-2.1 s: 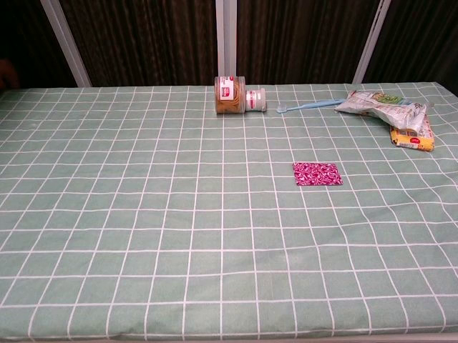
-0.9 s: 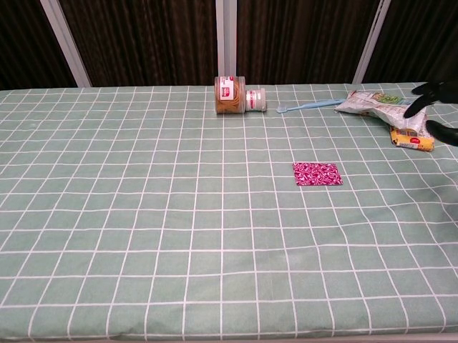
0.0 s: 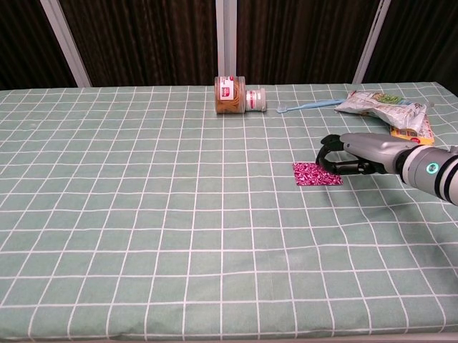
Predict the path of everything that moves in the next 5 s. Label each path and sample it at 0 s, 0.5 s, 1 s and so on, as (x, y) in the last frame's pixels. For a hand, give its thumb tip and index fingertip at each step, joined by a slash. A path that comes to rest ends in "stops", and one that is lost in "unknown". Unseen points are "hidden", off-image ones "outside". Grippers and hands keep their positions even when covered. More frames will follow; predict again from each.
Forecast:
pink patterned playing card: (317, 174) (319, 184) (324, 205) (326, 209) stops
pink patterned playing card: (317, 174) (317, 179) (320, 188) (321, 190) (321, 191) (321, 191) (321, 191) (330, 191) (356, 191) (359, 192) (373, 193)
five-fingered robot hand: (321, 159)/(317, 164) (322, 175)/(316, 177) (333, 198)/(325, 196) (331, 187)/(323, 186) (327, 198)/(320, 196) (327, 194)/(320, 192) (307, 187)/(302, 187) (318, 190)/(313, 190) (349, 192)/(342, 191) (346, 190)/(339, 188) (354, 193)/(347, 188)

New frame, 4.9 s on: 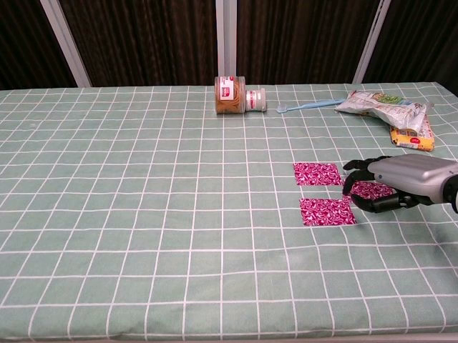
pink patterned playing card: (371, 192) (380, 194) stops
pink patterned playing card: (317, 174) (317, 174) (317, 174) (317, 174) (316, 174) (319, 170) (324, 192) (327, 207) (331, 210) stops
five-fingered robot hand: (352, 196)/(345, 194) (359, 184)/(354, 166) (335, 186)/(321, 158) (327, 187)/(315, 161) (324, 187)/(315, 163) (328, 184)/(318, 158) (336, 206)/(321, 178) (338, 223)/(324, 193) (342, 226)/(329, 196) (351, 216)/(339, 185) (381, 205)/(372, 175)

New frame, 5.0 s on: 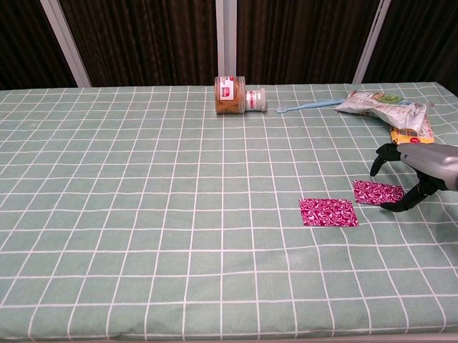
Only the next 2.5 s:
pink patterned playing card: (380, 194) (379, 193) (376, 186) (331, 196) (326, 207) (328, 213)
five-fingered robot hand: (381, 205)/(372, 175) (379, 208)/(374, 180) (380, 200)/(374, 174) (336, 209)/(326, 181) (332, 222)/(321, 193) (333, 225)/(321, 194)

